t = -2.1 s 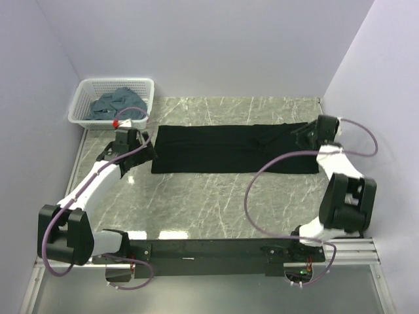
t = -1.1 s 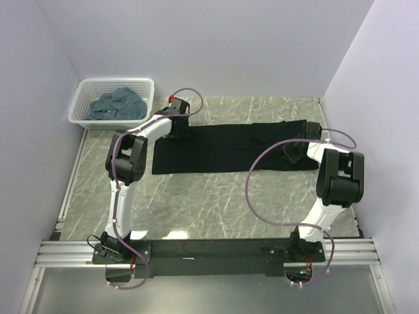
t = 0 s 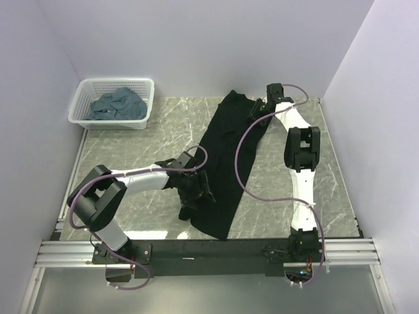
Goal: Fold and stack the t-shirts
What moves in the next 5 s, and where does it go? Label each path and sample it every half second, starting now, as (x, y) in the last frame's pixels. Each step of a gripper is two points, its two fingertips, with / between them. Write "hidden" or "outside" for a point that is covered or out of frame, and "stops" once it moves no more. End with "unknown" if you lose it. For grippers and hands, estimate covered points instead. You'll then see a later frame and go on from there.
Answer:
black t-shirt with blue star print: (226, 164) (226, 164) (226, 164) (226, 172) (226, 175) (226, 175) (225, 172) (225, 169) stops
robot's left gripper: (198, 208)/(215, 200) (174, 190)/(192, 182) (134, 167)/(154, 158) (129, 167)/(149, 158) (130, 167)/(150, 158) (130, 167)/(150, 158) (131, 167)/(150, 158) (143, 172)/(162, 166) (170, 213)/(190, 212) (174, 225)/(191, 225) (178, 226)/(189, 226)
robot's right gripper: (245, 121)/(249, 124) (234, 132)/(239, 133) (192, 188)/(199, 185) (192, 219)/(197, 212) (212, 160)/(222, 157) (236, 141)/(244, 143) (231, 133)/(238, 134) (240, 137)/(249, 139) (243, 201)/(254, 201) (239, 230)/(248, 230) (240, 235)/(244, 235)

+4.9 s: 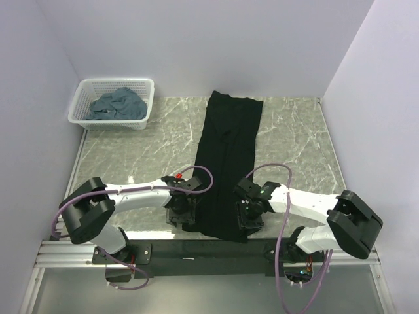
black t-shirt with blue star print: (225, 167) (225, 164) (225, 154) (227, 142) stops
robot's left gripper: (177, 226)/(190, 226) (187, 229)/(187, 229) (192, 176)/(192, 176) (200, 142)/(200, 142) (201, 143)/(201, 143) (200, 144)/(200, 144) (200, 138)/(200, 138) (189, 140)/(202, 140) (188, 142)/(198, 140) (197, 171)/(199, 170) (196, 171)/(198, 171)
robot's right gripper: (239, 234)/(245, 234) (243, 236)/(243, 236) (250, 180)/(250, 180) (255, 148)/(255, 148) (254, 151)/(254, 151) (253, 150)/(253, 150) (253, 147)/(253, 147) (253, 145)/(255, 146) (239, 140)/(240, 140) (223, 155)/(223, 155) (230, 137)/(230, 137)

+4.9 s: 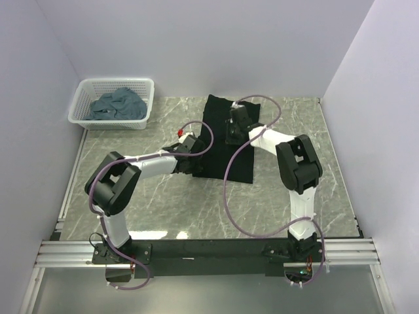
black t-shirt with blue star print: (228, 140) (224, 148) (221, 153) (219, 155) stops
robot's left gripper: (196, 171)/(199, 171) (195, 185)/(197, 185) (193, 191)/(196, 191) (192, 193)/(194, 193) (185, 189)/(195, 187) (199, 161)/(202, 160) (198, 140)/(202, 139) (193, 148)/(198, 146) (191, 145)/(200, 141) (195, 178)/(204, 175) (186, 192)/(193, 188)
robot's right gripper: (228, 141)/(228, 141) (236, 131)/(238, 131) (200, 166)/(201, 166) (196, 148)/(197, 148) (219, 138)/(221, 138) (224, 149)/(227, 150) (227, 148)/(229, 149) (231, 151)/(233, 153) (239, 147)/(240, 149) (230, 180)/(231, 181) (236, 189)/(237, 191)

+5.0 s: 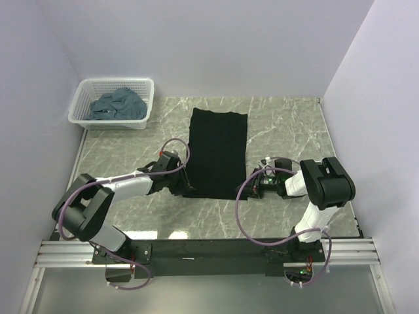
black t-shirt with blue star print: (217, 154) (217, 154) (217, 154) (217, 154) (217, 154) (217, 154) (213, 170) (212, 178) (213, 177) (212, 172) (211, 169)
robot's left gripper: (189, 191)/(195, 188) (167, 196)/(185, 189) (178, 195)/(190, 193) (186, 195)/(190, 194) (190, 195)/(190, 195) (189, 195)/(189, 195) (187, 206)/(187, 206) (185, 219)/(185, 219) (181, 181)/(181, 181) (179, 158)/(179, 158) (177, 157)/(177, 157)
robot's right gripper: (236, 189)/(236, 191) (245, 185)/(252, 189) (248, 191)/(258, 194) (243, 197)/(255, 199) (242, 197)/(250, 198) (240, 198)/(246, 198) (243, 208)/(243, 208) (255, 205)/(255, 205) (249, 169)/(249, 169) (241, 146)/(241, 146) (233, 143)/(233, 143)

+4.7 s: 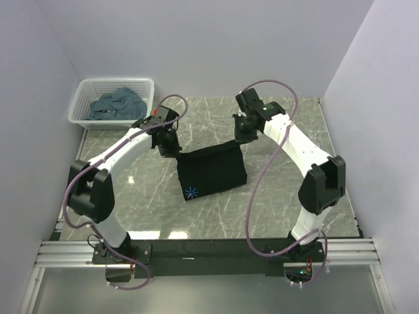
robot's left gripper: (179, 156)/(179, 156) (178, 156)/(178, 156) (163, 152)/(181, 146) (184, 155)/(192, 152) (183, 149)/(196, 143) (188, 183)/(194, 179) (185, 183)/(194, 178) (190, 189)/(194, 187) (187, 189)/(193, 185) (189, 198)/(193, 196) (179, 199)/(186, 195)
robot's right gripper: (238, 143)/(238, 143) (233, 143)/(233, 143) (232, 137)/(239, 138) (212, 142)/(217, 142) (220, 138)/(224, 140) (227, 165)/(229, 168) (230, 154)/(232, 156) (206, 181)/(207, 182) (215, 171)/(217, 173) (234, 182)/(235, 183) (240, 182)/(241, 183)

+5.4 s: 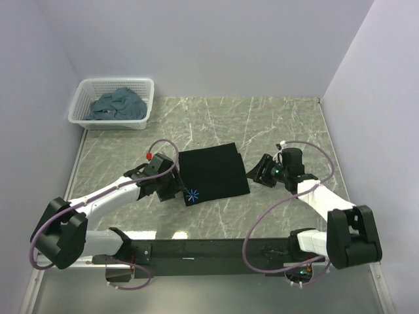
black t-shirt with blue star print: (213, 174) (213, 174) (184, 175) (147, 175) (132, 175) (132, 175) (128, 174) (117, 168) (109, 161) (107, 160) (104, 160)
robot's left gripper: (175, 196)/(187, 189) (184, 191)/(186, 190) (160, 181)/(160, 181) (111, 175)/(111, 175) (93, 175)/(109, 165) (157, 178)/(173, 179) (155, 177)/(164, 179) (142, 169)/(142, 169) (133, 159)/(133, 159) (129, 157)/(133, 159) (122, 158)/(129, 161)

